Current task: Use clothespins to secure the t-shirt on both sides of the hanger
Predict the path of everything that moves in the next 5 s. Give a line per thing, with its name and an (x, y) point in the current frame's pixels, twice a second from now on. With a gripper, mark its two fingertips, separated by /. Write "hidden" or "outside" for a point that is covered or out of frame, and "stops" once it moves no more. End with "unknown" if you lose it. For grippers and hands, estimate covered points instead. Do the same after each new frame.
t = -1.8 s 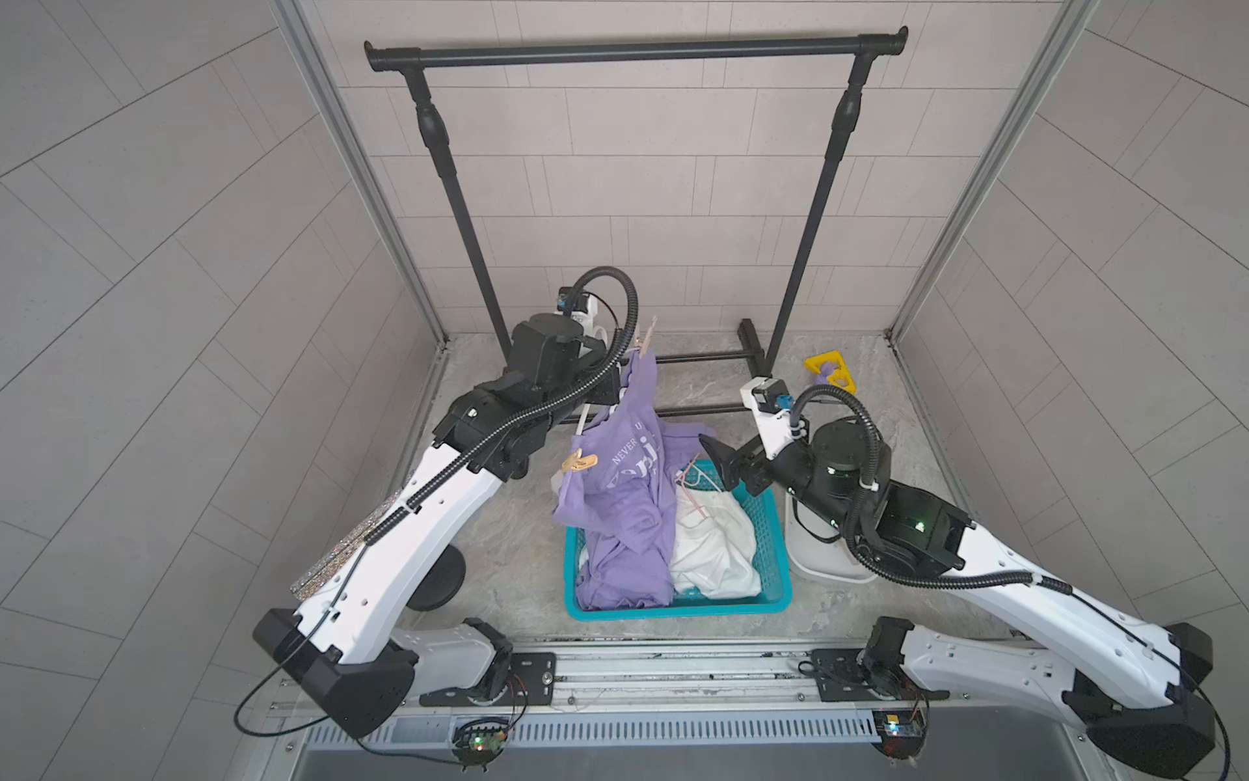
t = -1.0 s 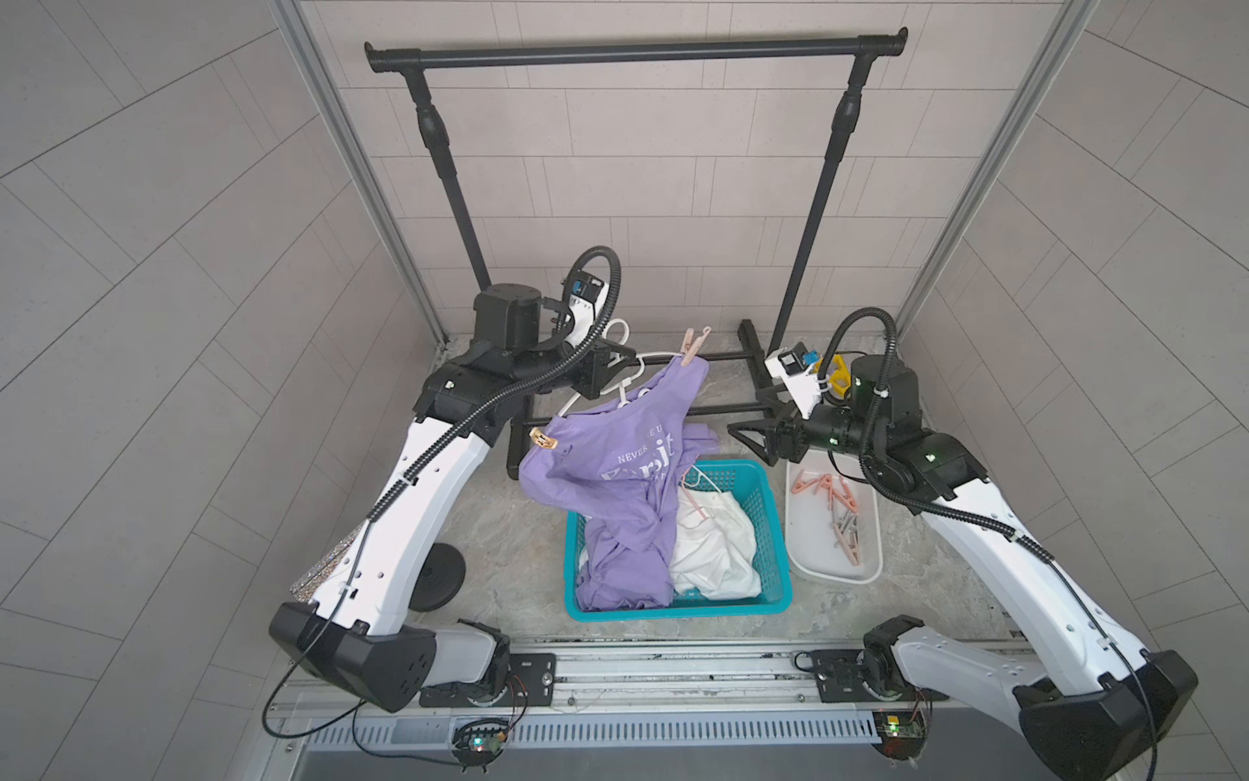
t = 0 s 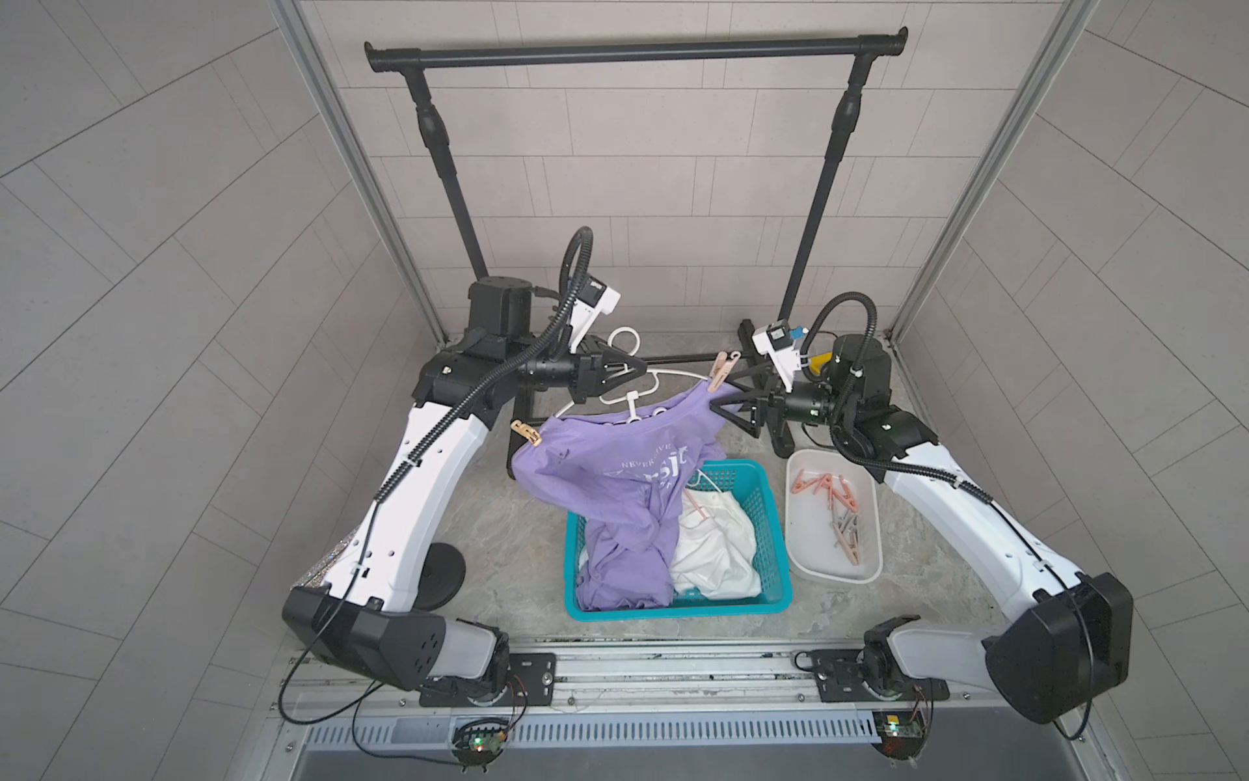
purple t-shirt: (624, 486) (626, 484) (629, 481) (632, 477) (646, 468) (663, 457) (697, 407) (733, 358) (744, 331) (746, 305) (747, 282)
white plastic hanger: (626, 389) (628, 381) (629, 372) (630, 363) (650, 344) (675, 322) (710, 249) (754, 194) (777, 157) (787, 125) (790, 105)
orange clothespin: (525, 432) (527, 422) (531, 406) (536, 390) (564, 362) (597, 332) (631, 255) (683, 193) (713, 150) (724, 107) (729, 83)
pale pink clothespin: (722, 369) (724, 359) (722, 357) (721, 354) (736, 340) (755, 324) (793, 267) (829, 225) (843, 194) (849, 169) (844, 152)
left gripper: (644, 365)/(644, 371) (646, 353)/(646, 359) (646, 348)/(644, 356) (646, 343)/(642, 352) (629, 346)/(625, 359) (609, 351)/(603, 369) (606, 385)/(590, 414) stops
right gripper: (710, 402)/(744, 430) (705, 392)/(734, 416) (704, 387)/(723, 403) (703, 382)/(712, 389) (718, 368)/(725, 374) (738, 351)/(744, 357) (771, 294)/(777, 302) (806, 250)/(811, 257) (818, 218)/(824, 224) (824, 189)/(830, 194) (820, 168)/(826, 172)

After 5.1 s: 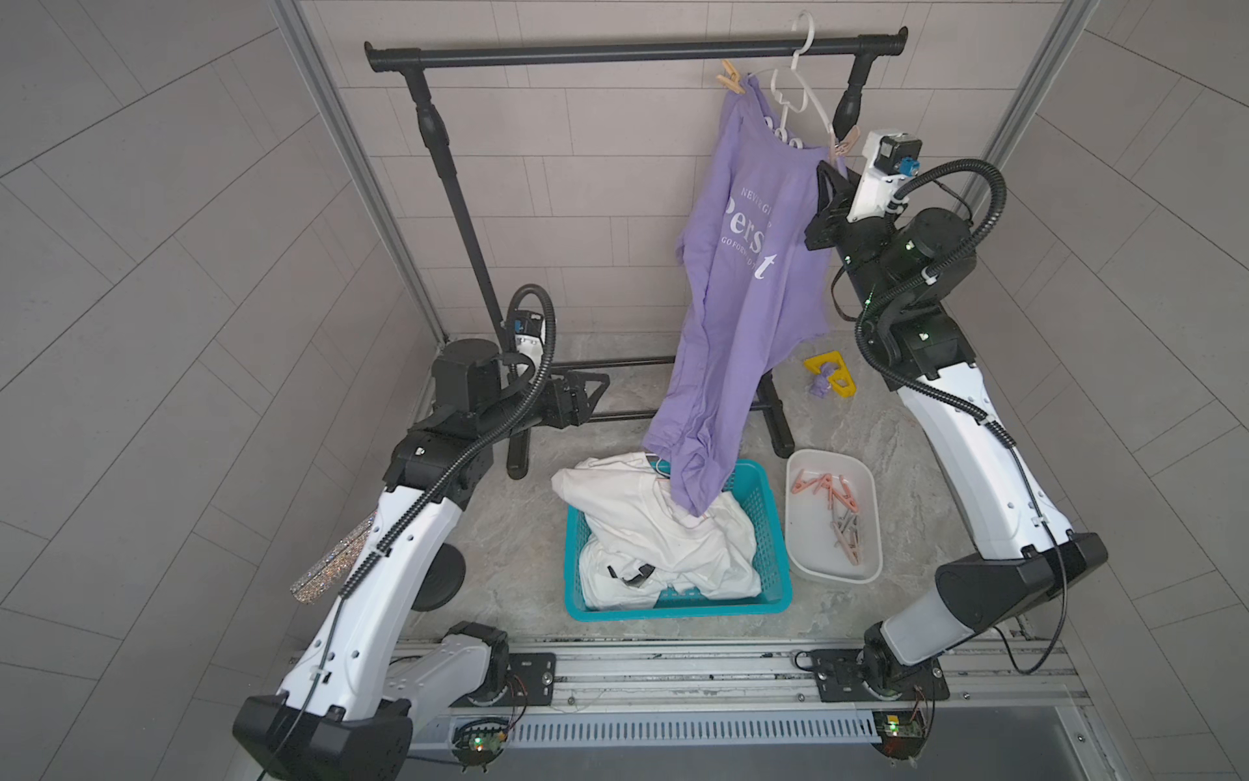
purple t-shirt: (747, 277) (751, 279) (750, 276) (755, 275) (757, 280) (758, 281) (758, 281) (757, 280) (761, 267) (772, 237) (760, 242)
orange clothespin: (730, 78) (729, 86) (726, 88) (725, 91) (717, 93) (721, 94) (723, 94) (722, 93) (720, 94) (712, 96) (705, 87)
left gripper: (609, 379)/(591, 408) (609, 379)/(591, 408) (609, 379)/(591, 408) (609, 379)/(591, 408) (612, 383)/(593, 413) (616, 397)/(599, 424) (619, 407)/(603, 432) (621, 408)/(603, 434) (621, 410)/(603, 435) (621, 413)/(602, 439) (624, 423)/(605, 449)
right gripper: (820, 164)/(825, 168) (810, 167)/(817, 171) (803, 173)/(812, 177) (798, 184)/(817, 192) (803, 251)/(821, 270) (778, 341)/(791, 364) (744, 399)/(755, 424) (714, 396)/(726, 420) (712, 352)/(722, 376) (717, 307)/(725, 333) (712, 340)/(720, 362)

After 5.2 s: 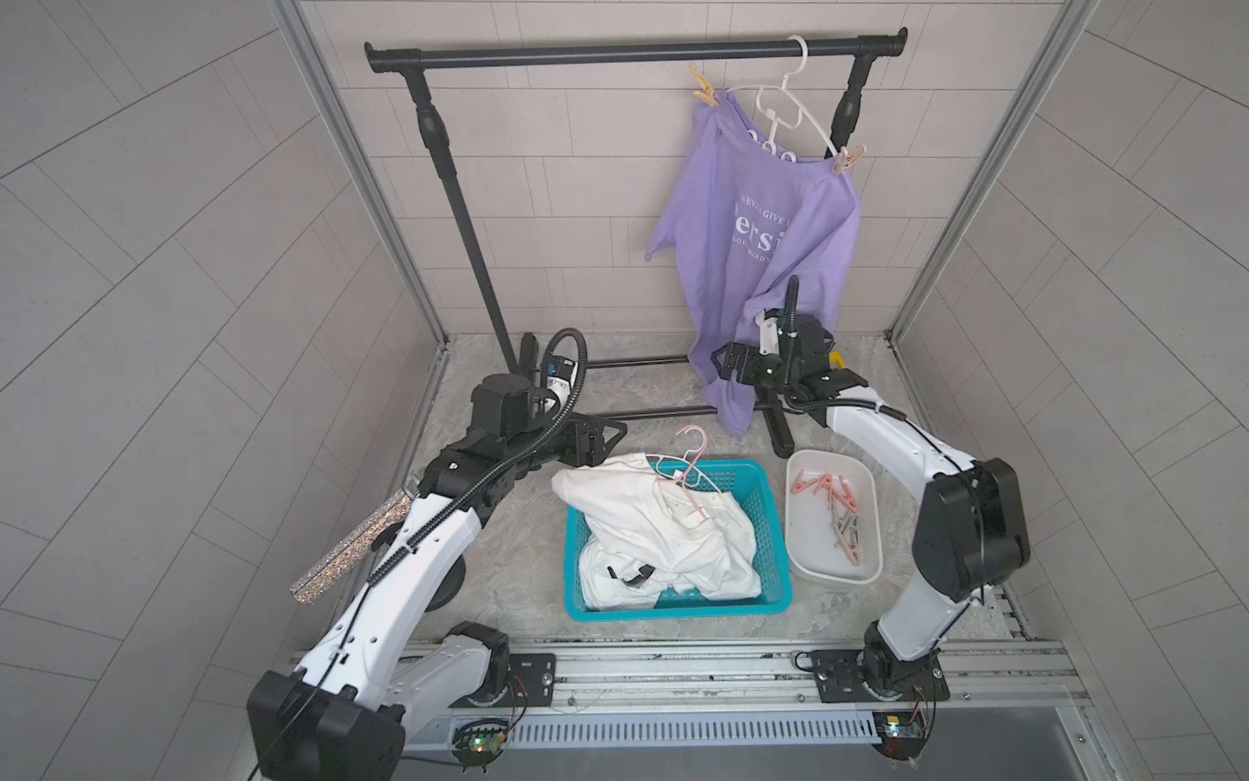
salmon pink clothespin: (806, 482) (806, 482) (806, 482) (806, 482) (806, 482) (806, 483) (806, 486) (806, 489) (812, 503) stops
left gripper: (626, 426)/(607, 451) (646, 432)/(623, 457) (646, 439)/(622, 466) (646, 447)/(621, 474) stops
right gripper: (712, 353)/(722, 373) (765, 404)/(773, 432) (783, 443)/(794, 463) (800, 482)/(816, 494) (794, 476)/(811, 496) (793, 476)/(810, 496) (796, 476)/(812, 498) (796, 476)/(813, 498) (801, 490)/(817, 506) (802, 498)/(818, 509) (801, 502)/(818, 511)

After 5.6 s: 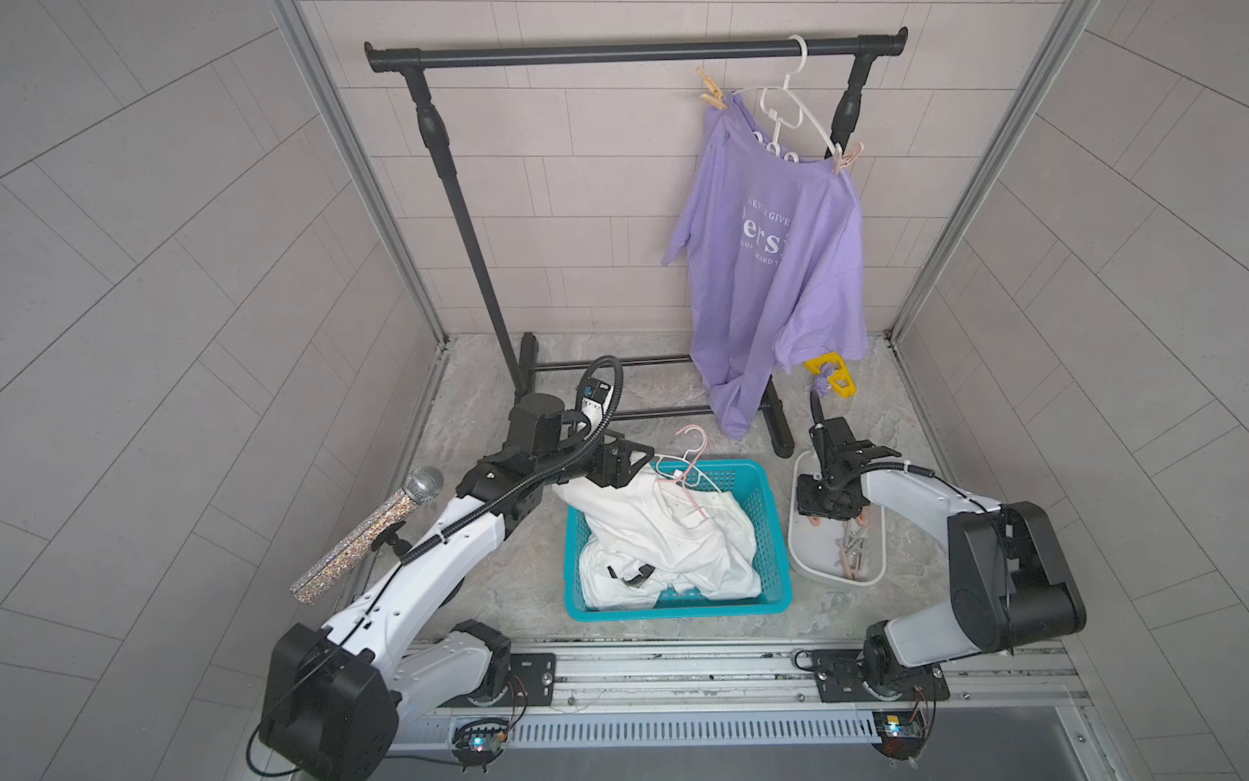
salmon pink clothespin: (816, 512) (814, 512) (814, 512) (814, 512) (815, 510) (814, 501) (809, 484) (804, 477) stops
left gripper: (654, 451)/(628, 478) (656, 451)/(630, 478) (656, 451)/(630, 478) (656, 451)/(630, 478) (657, 453)/(631, 480) (665, 457)/(641, 483) (682, 462)/(661, 484) (692, 468)/(675, 488) (701, 474)/(687, 492) stops
right gripper: (800, 508)/(818, 514) (800, 506)/(816, 512) (800, 504)/(814, 508) (802, 502)/(812, 506) (803, 500)/(813, 504) (804, 491)/(813, 496) (804, 474)/(812, 481) (801, 466)/(809, 474) stops

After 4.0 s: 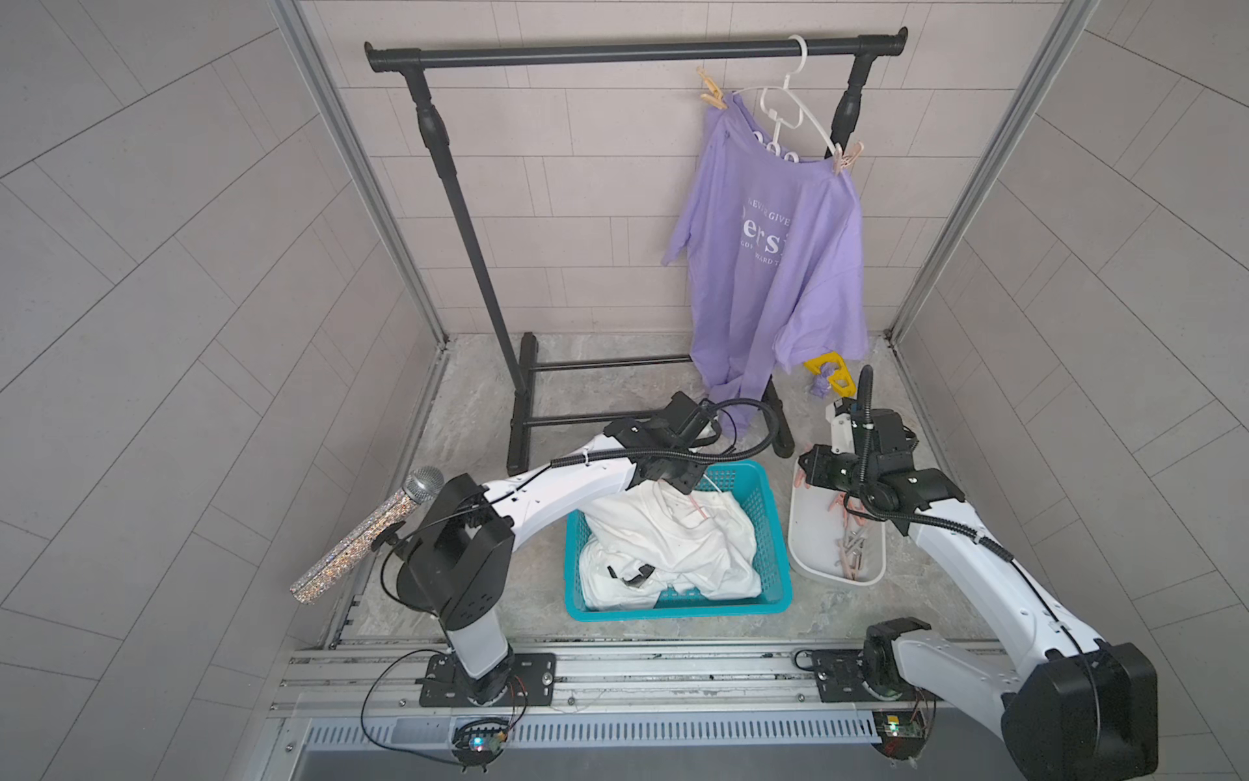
pink wire hanger: (667, 482) (667, 482) (667, 482) (669, 481) (671, 476) (668, 467) (664, 457) (660, 447) (657, 440) (654, 447) (651, 462)
salmon pink clothespin: (800, 473) (800, 473) (799, 472) (790, 467) (769, 463) (752, 465) (743, 470) (733, 475) (728, 478) (726, 486) (724, 501)
left gripper: (701, 474)/(687, 492) (702, 479)/(692, 491) (702, 482)/(695, 490) (699, 479)/(693, 486) (693, 471)/(687, 476) (684, 461)/(678, 466) (677, 450)/(671, 456) (670, 440)/(664, 446) (665, 433)/(659, 439) (661, 438)/(655, 444) (658, 451)/(652, 456)
right gripper: (798, 461)/(806, 469) (798, 461)/(806, 469) (797, 460)/(804, 468) (786, 455)/(794, 463) (765, 450)/(773, 458) (748, 453)/(755, 461) (740, 458)/(746, 467) (731, 464)/(737, 473) (726, 467)/(732, 476) (727, 471)/(738, 491) (747, 477)/(761, 512)

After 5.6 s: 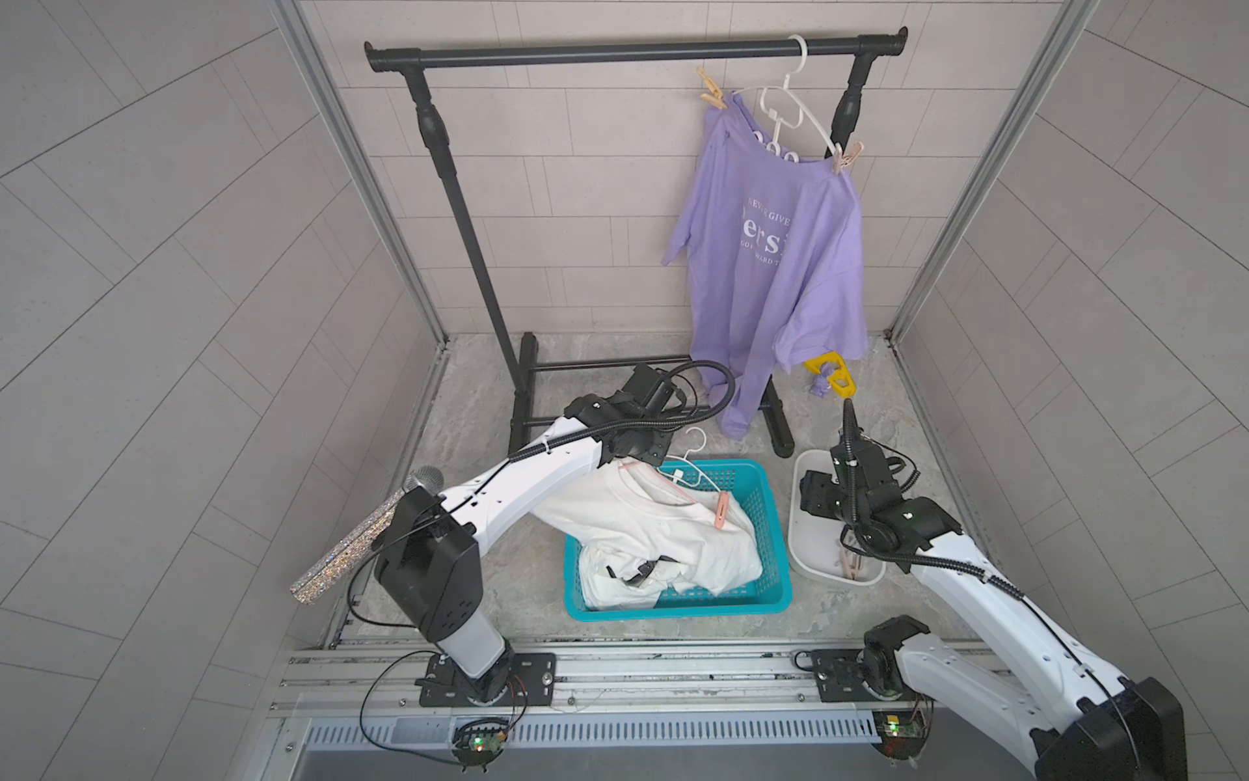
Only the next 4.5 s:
right gripper: (804, 480)/(802, 508) (825, 484)/(820, 510) (827, 488)/(822, 512) (823, 491)/(818, 513) (823, 489)/(818, 510) (824, 493)/(820, 510) (823, 496)/(821, 508) (821, 488)/(819, 500) (819, 479)/(817, 491) (818, 474)/(816, 486)

